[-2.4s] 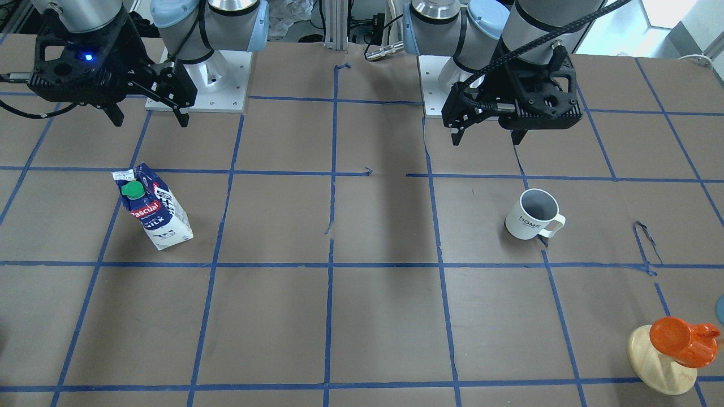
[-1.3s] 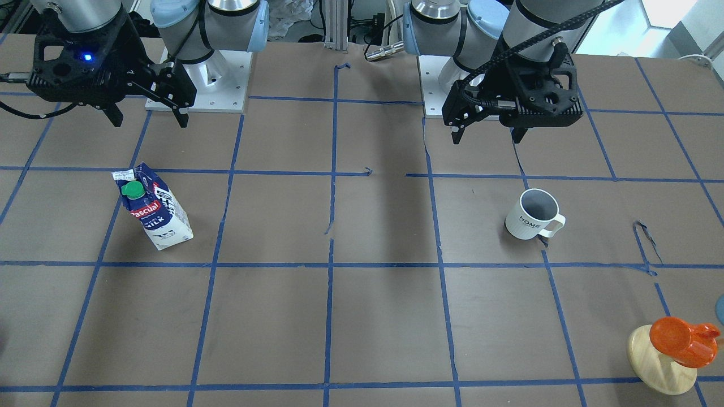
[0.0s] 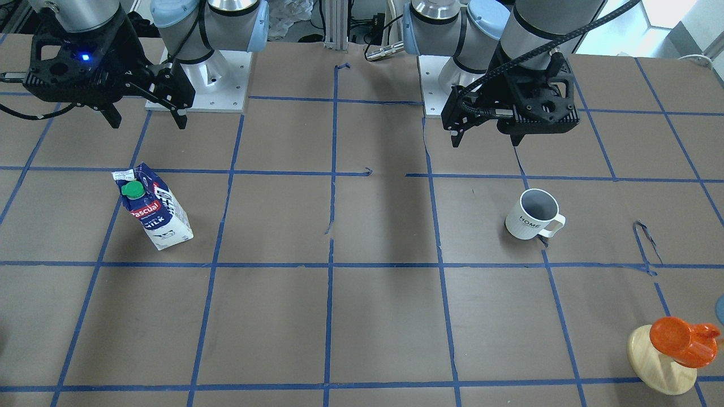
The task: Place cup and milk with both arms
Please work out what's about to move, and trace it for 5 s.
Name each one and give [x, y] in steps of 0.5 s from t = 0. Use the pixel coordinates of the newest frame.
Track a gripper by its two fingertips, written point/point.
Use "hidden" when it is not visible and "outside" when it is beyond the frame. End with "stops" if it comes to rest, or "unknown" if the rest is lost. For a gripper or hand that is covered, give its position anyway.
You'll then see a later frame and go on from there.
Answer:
white mug: [534, 215] [534, 215] [534, 215] [534, 215] [534, 215] [534, 215] [534, 215] [534, 215] [534, 215] [534, 215] [513, 225]
robot's left gripper: [511, 142]/[457, 144] [512, 143]/[458, 145] [513, 143]/[459, 144] [515, 142]/[461, 144] [516, 143]/[462, 145] [533, 156]/[483, 163] [537, 178]/[498, 188] [536, 189]/[500, 195] [535, 201]/[502, 204] [520, 207]/[518, 208] [525, 217]/[523, 217]
robot's right gripper: [183, 127]/[122, 125] [184, 125]/[123, 124] [185, 126]/[125, 124] [184, 124]/[124, 123] [184, 127]/[124, 125] [185, 131]/[125, 130] [187, 139]/[128, 138] [187, 149]/[131, 149] [159, 160]/[102, 167] [158, 180]/[105, 189] [163, 179]/[113, 189]

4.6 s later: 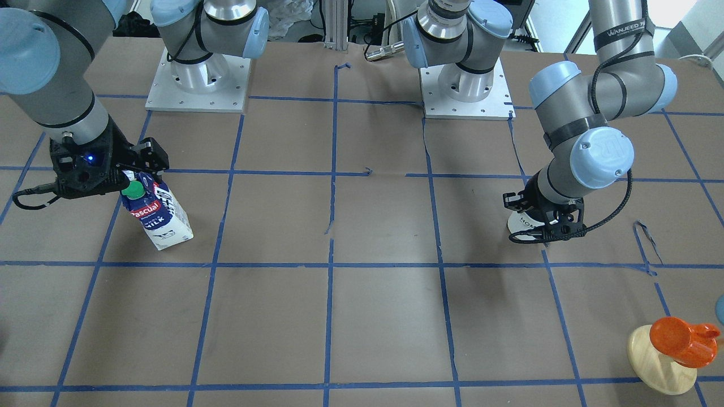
blue and white milk carton: [154, 208] [154, 208] [154, 208] [150, 211] [144, 215] [139, 219] [165, 240] [196, 263] [227, 287] [249, 295] [265, 295]
white mug: [534, 215] [509, 226] [484, 238] [441, 254] [389, 273] [338, 291] [330, 293] stops
robot's left gripper: [521, 208]/[519, 209] [524, 218]/[522, 219] [485, 229]/[484, 230] [402, 253]/[401, 254] [331, 288]/[330, 289] [320, 293]/[318, 296] [337, 281]/[315, 309] [411, 254]/[371, 283] [503, 198]/[455, 210] [518, 154]/[469, 159] [520, 163]/[470, 166]
robot's right gripper: [158, 180]/[106, 189] [163, 178]/[114, 189] [163, 180]/[116, 190] [159, 183]/[116, 192] [147, 188]/[127, 192] [136, 191]/[116, 195] [146, 202]/[126, 204] [179, 229]/[158, 230] [227, 265]/[207, 264] [248, 278]/[229, 276] [269, 277]/[250, 275]

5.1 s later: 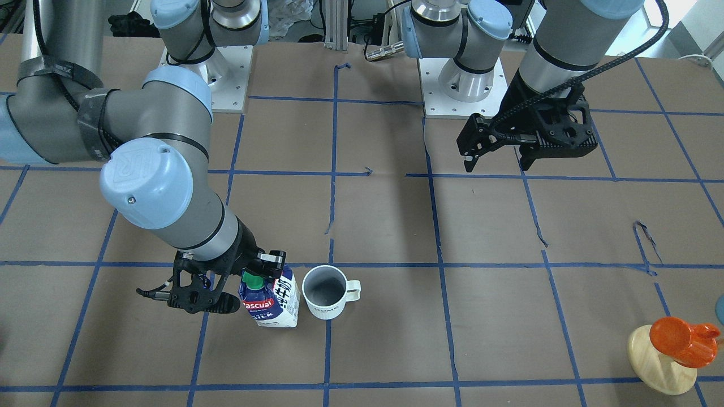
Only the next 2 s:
robot's right gripper: [271, 276]/[252, 274] [275, 277]/[256, 275] [282, 276]/[239, 273] [261, 235]/[207, 230] [224, 186]/[166, 183]

